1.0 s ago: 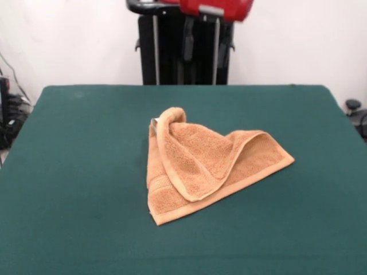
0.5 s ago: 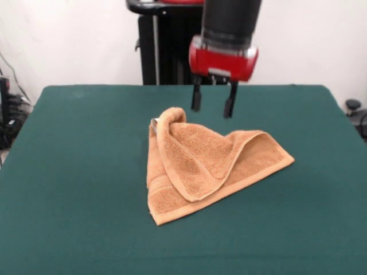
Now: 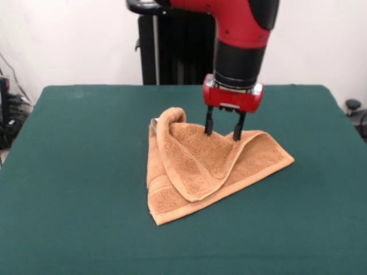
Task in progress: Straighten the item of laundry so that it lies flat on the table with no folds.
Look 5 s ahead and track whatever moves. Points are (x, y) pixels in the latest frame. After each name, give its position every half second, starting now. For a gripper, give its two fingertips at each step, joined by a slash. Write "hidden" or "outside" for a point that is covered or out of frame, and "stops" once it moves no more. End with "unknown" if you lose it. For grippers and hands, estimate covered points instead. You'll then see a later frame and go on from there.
gripper: (234, 139)/(213, 135) (238, 147)/(218, 144) (238, 148)/(218, 145) (234, 144)/(214, 141) (226, 162)/(206, 158) (226, 168)/(205, 164) (225, 168)/(205, 164) (225, 169)/(204, 165) (227, 170)/(205, 166) (216, 170)/(215, 170) (215, 171)/(215, 171)

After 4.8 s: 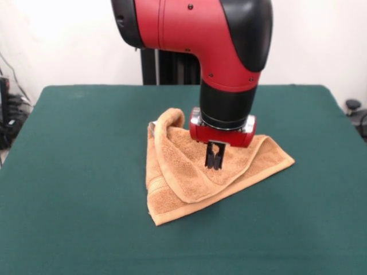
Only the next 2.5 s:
gripper: (215, 169)/(215, 169) (217, 176)/(215, 175) (228, 178)/(205, 174) (226, 186)/(203, 182) (222, 199)/(200, 195) (208, 198)/(208, 198)

